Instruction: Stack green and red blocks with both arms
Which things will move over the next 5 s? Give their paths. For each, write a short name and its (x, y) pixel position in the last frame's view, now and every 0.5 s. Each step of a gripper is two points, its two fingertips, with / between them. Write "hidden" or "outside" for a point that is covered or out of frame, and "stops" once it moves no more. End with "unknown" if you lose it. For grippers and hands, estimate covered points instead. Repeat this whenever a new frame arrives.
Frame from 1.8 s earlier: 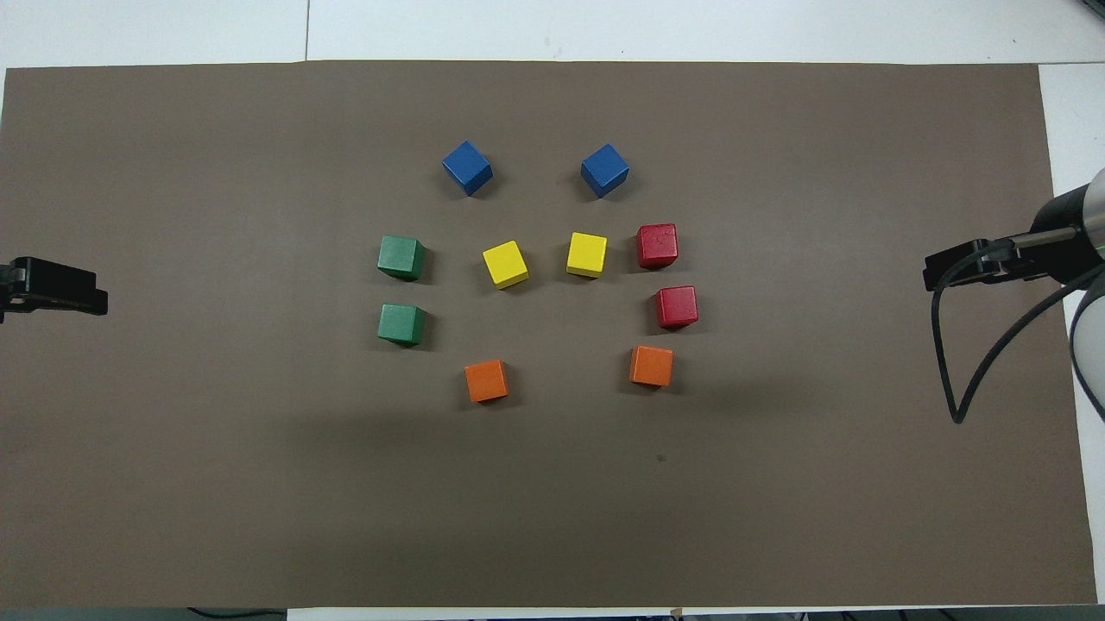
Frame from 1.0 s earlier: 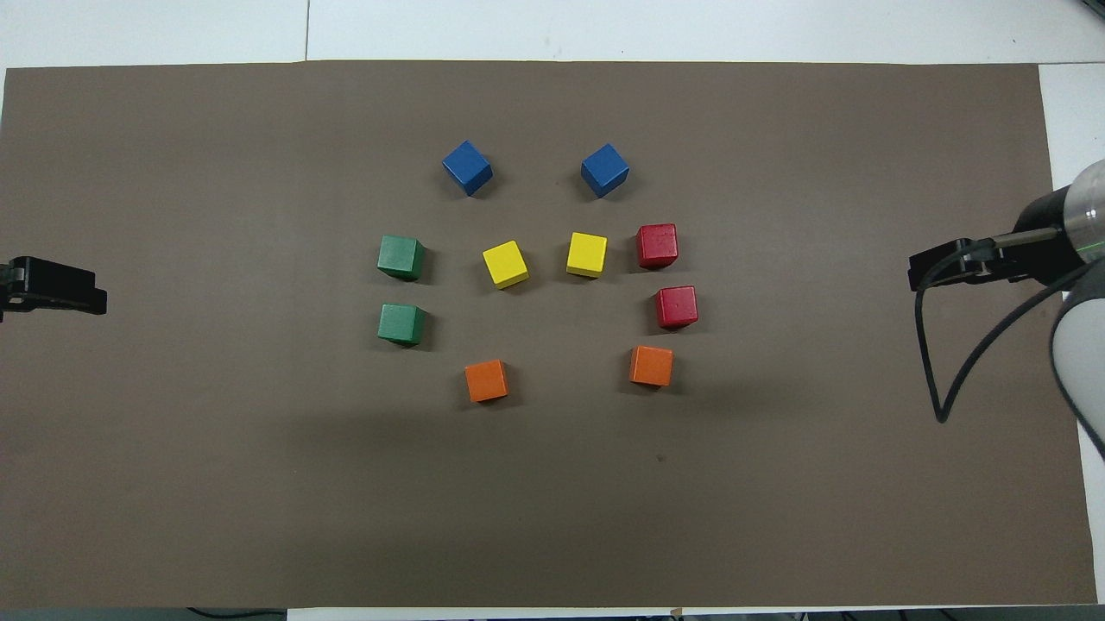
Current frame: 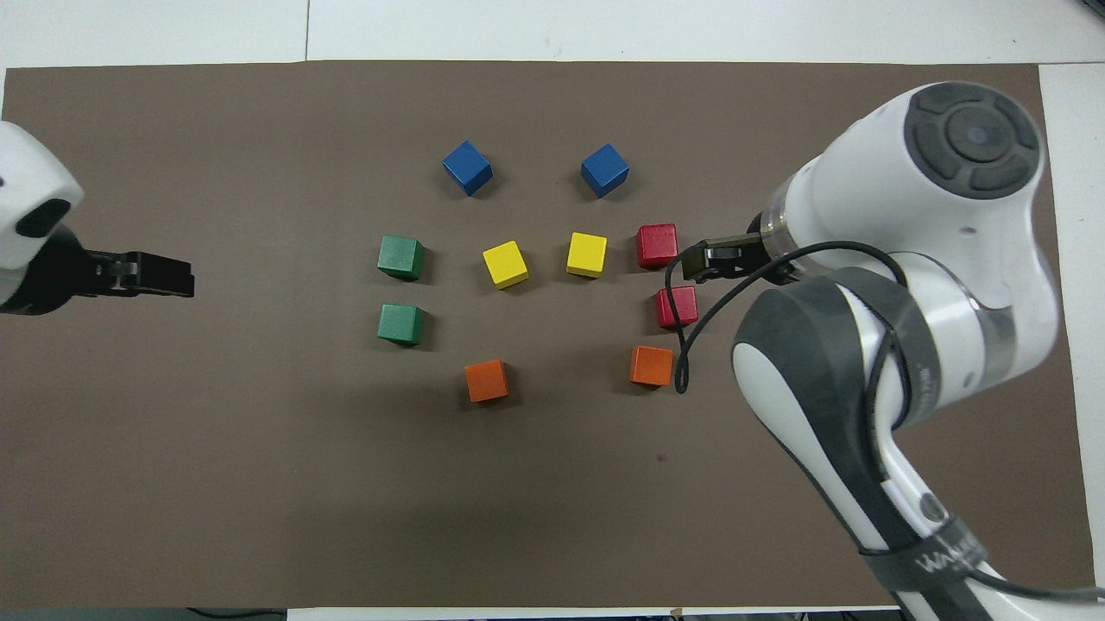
green block: (401, 323) (401, 323) (401, 323) (401, 323) (401, 323) (401, 323) (401, 323) (401, 323) (382, 316) (295, 310) (129, 329)
red block: (675, 307) (675, 307) (675, 307) (675, 307) (675, 307) (675, 307) (675, 307) (679, 283) (781, 242) (891, 213) (877, 220)
robot's left gripper: (186, 284)/(95, 285) (334, 297)/(259, 291) (381, 301)/(313, 294) (398, 304)/(334, 296) (427, 310)/(365, 301) (432, 321)/(372, 311) (433, 324)/(374, 315) (429, 325)/(381, 316) (420, 324)/(386, 318) (303, 303)/(263, 301) (135, 335)/(94, 331)
robot's right gripper: (771, 264)/(694, 269) (736, 247)/(667, 248) (723, 255)/(659, 253) (723, 273)/(660, 273) (704, 282)/(642, 281) (703, 288)/(642, 286) (699, 297)/(640, 296) (697, 284)/(661, 284) (881, 198)/(842, 203) (900, 204)/(866, 210) (888, 209)/(854, 215)

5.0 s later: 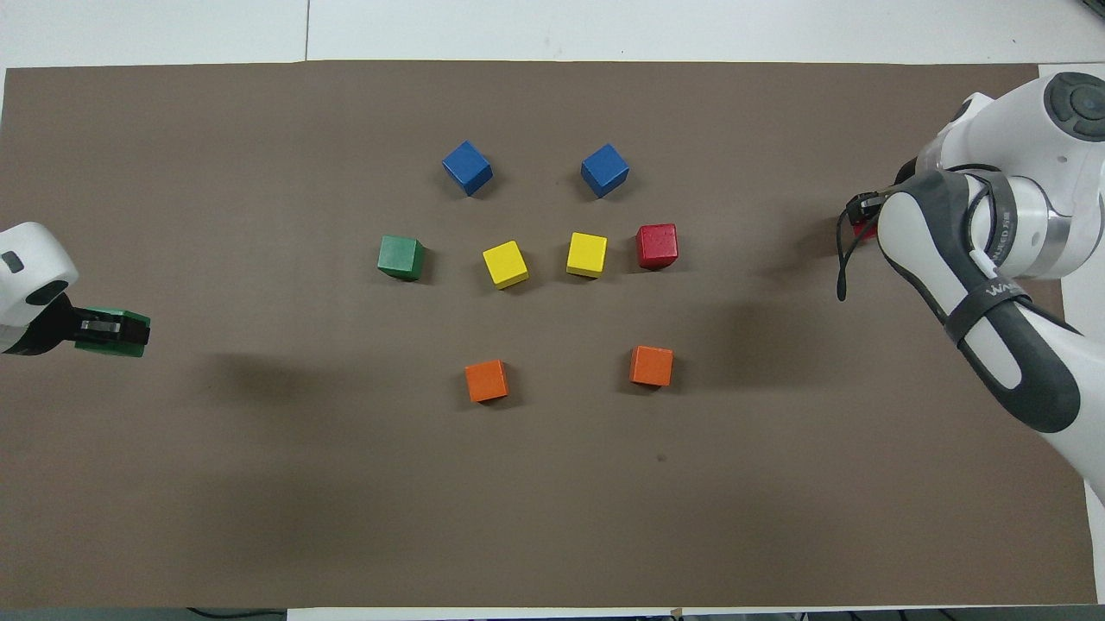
green block: (112, 333) (133, 357) (146, 365) (151, 371) stops
robot's left gripper: (131, 337)/(90, 334) (151, 354)/(113, 352) (167, 361)/(131, 359) (167, 367)/(132, 367) (172, 369)/(135, 369) (176, 360)/(114, 357) (229, 258)/(158, 248) (357, 252)/(293, 237) (425, 255)/(366, 241) (421, 250)/(362, 235) (429, 256)/(371, 243)
robot's right gripper: (887, 209)/(854, 216) (877, 215)/(845, 221) (878, 213)/(843, 220) (901, 207)/(842, 218) (889, 172)/(816, 186) (735, 195)/(664, 200) (722, 200)/(654, 202) (699, 199)/(634, 199) (691, 199)/(628, 199) (688, 217)/(628, 217) (683, 228)/(624, 229)

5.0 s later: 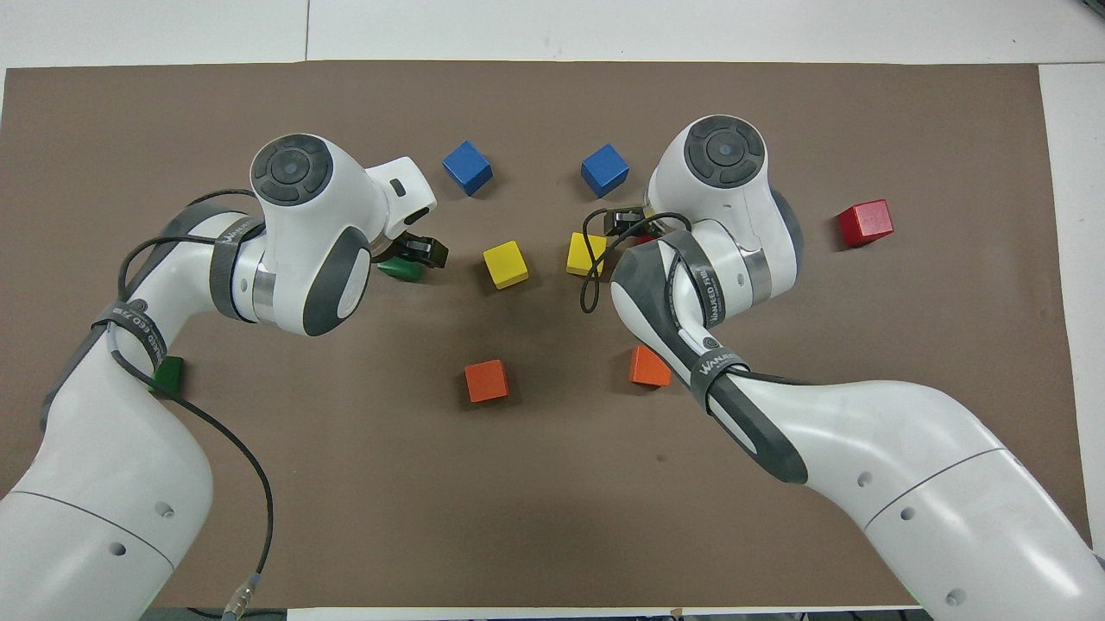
green block: (401, 257) (402, 258) (388, 261) (236, 281) (139, 309) (119, 339) (123, 352) (126, 359) stops
red block: (656, 245) hidden hidden hidden (905, 203) (895, 211) (890, 217) stops
robot's left gripper: (429, 256)/(371, 242) (430, 262)/(377, 251) (413, 263)/(380, 255) (300, 254)/(261, 250) (145, 317)/(106, 309) (138, 351)/(102, 343) (142, 358)/(106, 352) (144, 366)/(109, 360) (147, 371)/(111, 364) (149, 368)/(88, 356) (95, 329)/(25, 311)
robot's right gripper: (684, 227)/(624, 228) (676, 239)/(629, 239) (746, 185)/(706, 186) (900, 171)/(859, 180) (925, 187)/(887, 195) (904, 206)/(869, 214) stops

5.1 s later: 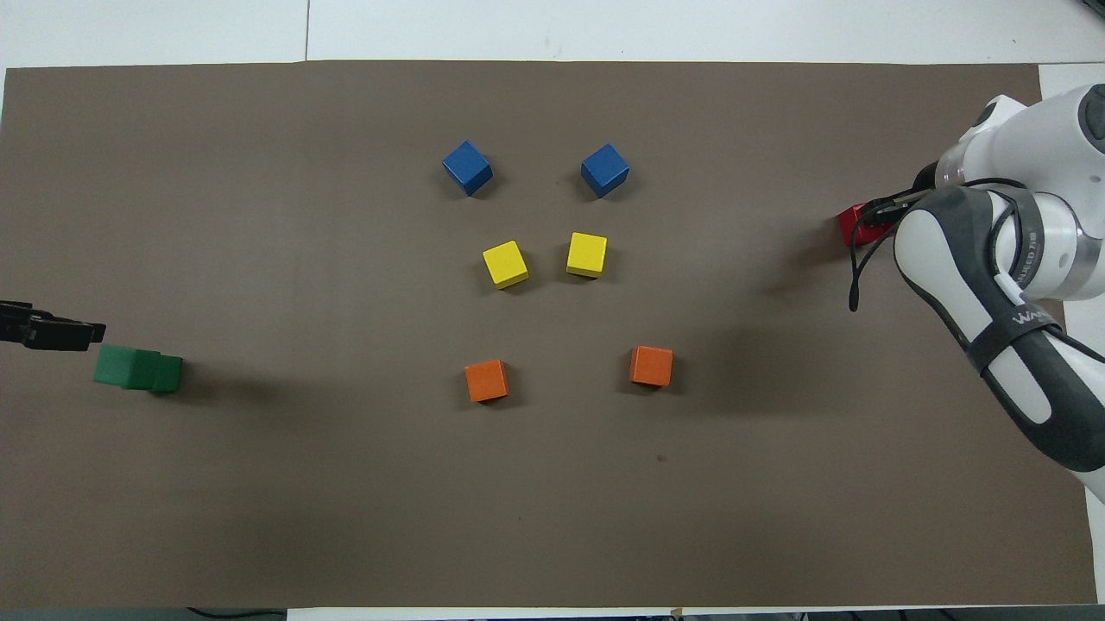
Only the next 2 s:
robot's left gripper: (83, 333)/(11, 314) (37, 334)/outside (64, 305)/outside (87, 301)/outside (90, 305)/outside
robot's right gripper: (907, 209)/(871, 216) (925, 205)/(862, 218) (928, 202)/(864, 216) (978, 215)/(896, 231) (1023, 264)/(931, 282)

